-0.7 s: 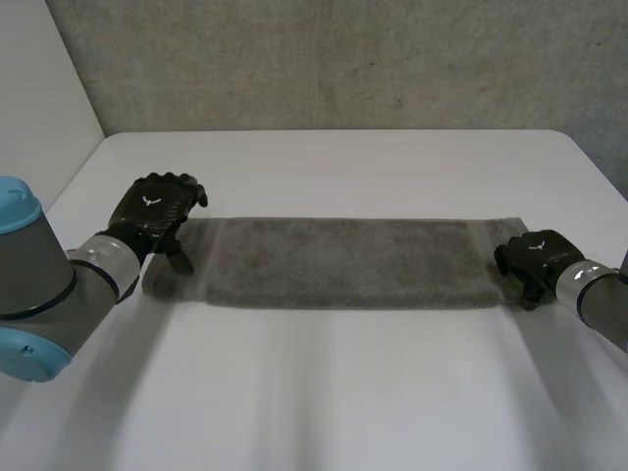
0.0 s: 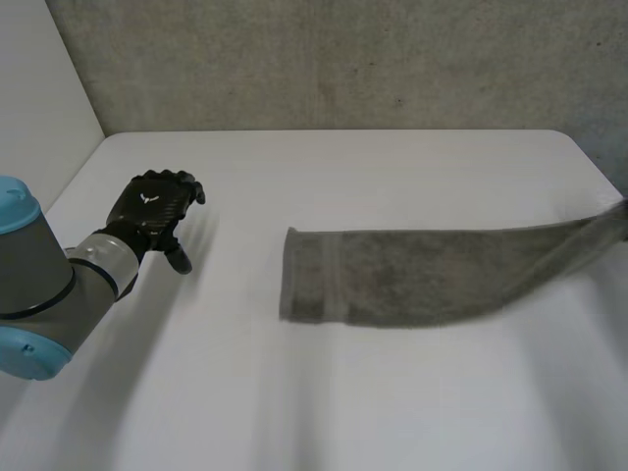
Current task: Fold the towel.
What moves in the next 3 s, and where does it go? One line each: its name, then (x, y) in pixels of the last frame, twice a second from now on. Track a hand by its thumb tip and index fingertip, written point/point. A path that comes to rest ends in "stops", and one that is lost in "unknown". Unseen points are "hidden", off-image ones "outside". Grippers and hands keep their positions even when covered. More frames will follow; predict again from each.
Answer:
gray towel: (437, 274) (389, 274) (348, 276) (334, 282) (335, 288) (342, 292) (339, 290)
left robot hand: (186, 271)/(202, 202) (191, 277)/(207, 209) (196, 276)/(211, 208) (204, 245)/(217, 171) (260, 262)/(276, 185) (326, 308)/(344, 232) (307, 335)/(311, 265)
right robot hand: outside outside (449, 322)/(415, 269) (346, 320)/(318, 279) (351, 317)/(323, 258) (411, 313)/(381, 225) (404, 315)/(377, 229)

